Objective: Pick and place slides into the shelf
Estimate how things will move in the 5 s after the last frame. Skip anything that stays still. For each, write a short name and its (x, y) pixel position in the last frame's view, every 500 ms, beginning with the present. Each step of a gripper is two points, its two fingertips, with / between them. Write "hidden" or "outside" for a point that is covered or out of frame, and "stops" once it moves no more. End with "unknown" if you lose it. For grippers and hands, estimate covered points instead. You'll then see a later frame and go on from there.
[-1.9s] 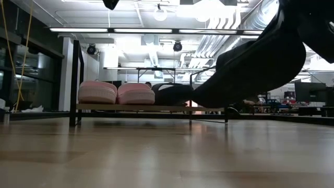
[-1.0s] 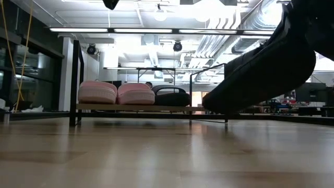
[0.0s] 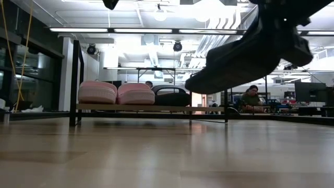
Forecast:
black slide sandal: (234, 65) (235, 64) (228, 63) (221, 60) (218, 64) (212, 73) (206, 82) (203, 88) (203, 91) (204, 95) (203, 96)
robot's right gripper: (241, 45)/(241, 45) (244, 48)/(244, 48) (236, 47)/(236, 47) (229, 45)/(229, 45) (226, 50)/(226, 50) (217, 58)/(217, 58) (211, 65)/(211, 65) (201, 69)/(201, 69) (204, 79)/(204, 79) (200, 85)/(200, 85) (198, 86)/(198, 86)

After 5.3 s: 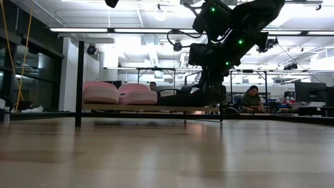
robot's right gripper: (198, 86)/(198, 86) (199, 88)/(199, 87) (200, 86)/(200, 79) (199, 67)/(200, 60) (201, 37)/(204, 32) (214, 0)/(216, 0) outside outside outside outside outside

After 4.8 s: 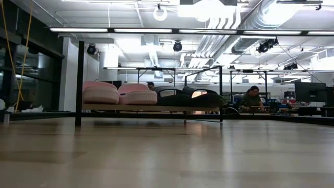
robot's left gripper: outside outside outside outside (106, 2)/outside (107, 6)/outside (105, 16)/(100, 7) (103, 25)/(98, 17) (100, 28)/(95, 20) (91, 40)/(86, 33) (82, 37)/(74, 29)
robot's right gripper: outside outside outside outside outside outside/(264, 3) outside/(264, 6) (266, 16)/(260, 21) (266, 15)/(260, 21) (262, 23)/(258, 28) (262, 26)/(257, 31)

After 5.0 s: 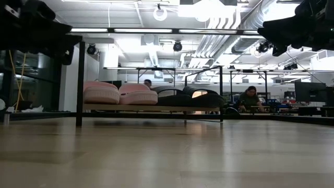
robot's left gripper: (82, 37)/(74, 29) (81, 38)/(72, 30) (86, 43)/(80, 37) (86, 37)/(80, 31) (82, 39)/(73, 34) stops
robot's right gripper: (262, 26)/(257, 31) (260, 31)/(256, 36) (260, 31)/(255, 36) (259, 32)/(255, 37) (259, 33)/(255, 37) (259, 33)/(255, 38) (260, 36)/(256, 40) (259, 47)/(255, 50) (257, 53)/(254, 55) stops

